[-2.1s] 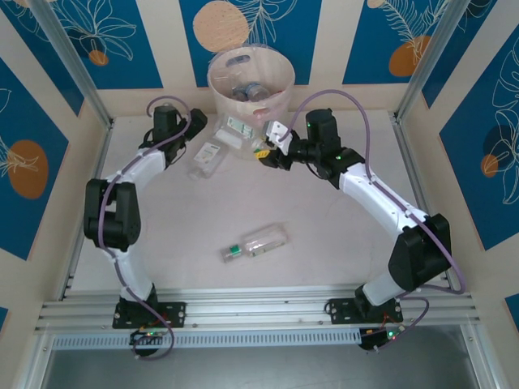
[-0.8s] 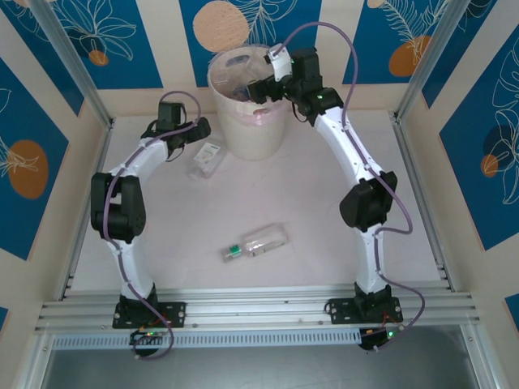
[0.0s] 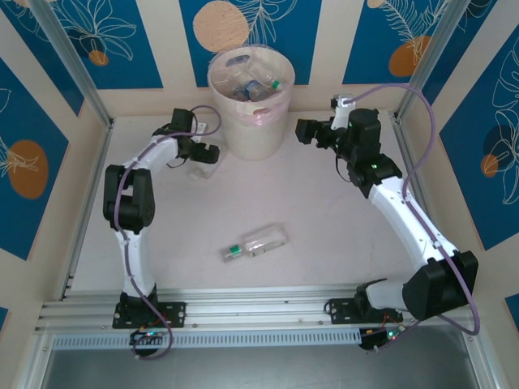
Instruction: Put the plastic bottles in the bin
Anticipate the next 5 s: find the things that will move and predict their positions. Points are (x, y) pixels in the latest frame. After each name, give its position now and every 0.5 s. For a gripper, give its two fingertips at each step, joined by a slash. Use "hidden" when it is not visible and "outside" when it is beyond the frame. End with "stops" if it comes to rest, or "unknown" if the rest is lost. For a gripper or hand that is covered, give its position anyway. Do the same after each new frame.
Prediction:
clear square bottle with white label: (208, 158) (207, 159) (203, 160) (187, 105) (196, 57) (223, 58) (246, 82) stops
robot's left gripper: (191, 149)/(215, 154) (196, 149)/(219, 158) (195, 153)/(213, 160) (174, 111)/(196, 112) (181, 68)/(206, 67) (220, 43)/(243, 41) (222, 63)/(252, 59) (221, 60)/(250, 59) (208, 70)/(238, 68) (192, 84)/(224, 83) (168, 124)/(195, 114)
robot's right gripper: (305, 118)/(334, 119) (315, 120)/(343, 125) (317, 126)/(346, 131) (319, 129)/(347, 134) (320, 131)/(348, 137) (320, 132)/(347, 139) (318, 135)/(345, 142) (303, 148)/(328, 150) (263, 236)/(269, 211) (262, 247)/(263, 221) (266, 253)/(265, 229)

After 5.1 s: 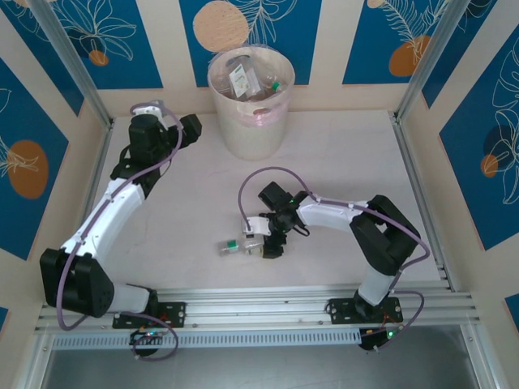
clear bottle with green neck band: (251, 244) (253, 230) (257, 177) (256, 115) (252, 82) (250, 73) (246, 77) (240, 77) stops
robot's left gripper: (165, 127)/(192, 116) (151, 138)/(175, 124) (145, 145)/(167, 129) (139, 147)/(160, 129) (136, 151)/(156, 132) (135, 155)/(154, 136) (136, 155)/(154, 136) (139, 156)/(155, 137) (140, 158)/(156, 138) (157, 141)/(173, 125) (164, 141)/(182, 127)
robot's right gripper: (265, 252)/(264, 229) (265, 241)/(264, 226) (268, 186)/(271, 169) (268, 121)/(271, 102) (265, 84)/(266, 66) (263, 77)/(269, 48) (264, 73)/(282, 43) (251, 69)/(269, 56) (239, 91)/(257, 82) (235, 82)/(261, 75) (239, 86)/(259, 81)

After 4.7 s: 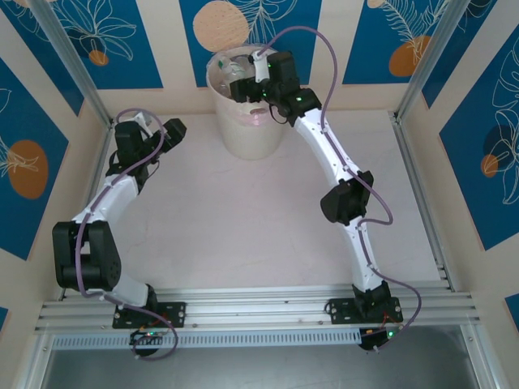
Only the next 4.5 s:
robot's left gripper: (163, 136)/(181, 122) (165, 144)/(183, 129) (164, 146)/(182, 131) (164, 148)/(182, 133) (164, 149)/(182, 133) (161, 148)/(180, 133) (122, 177)/(145, 158) (119, 193)/(146, 180) (149, 184)/(177, 183) (146, 186)/(174, 183)
robot's right gripper: (235, 83)/(258, 78) (243, 86)/(259, 81) (246, 86)/(268, 76) (244, 80)/(266, 73) (251, 82)/(264, 79) (252, 87)/(271, 83) (316, 118)/(347, 119) (356, 184)/(382, 196) (349, 180)/(373, 191) (328, 192)/(354, 193)

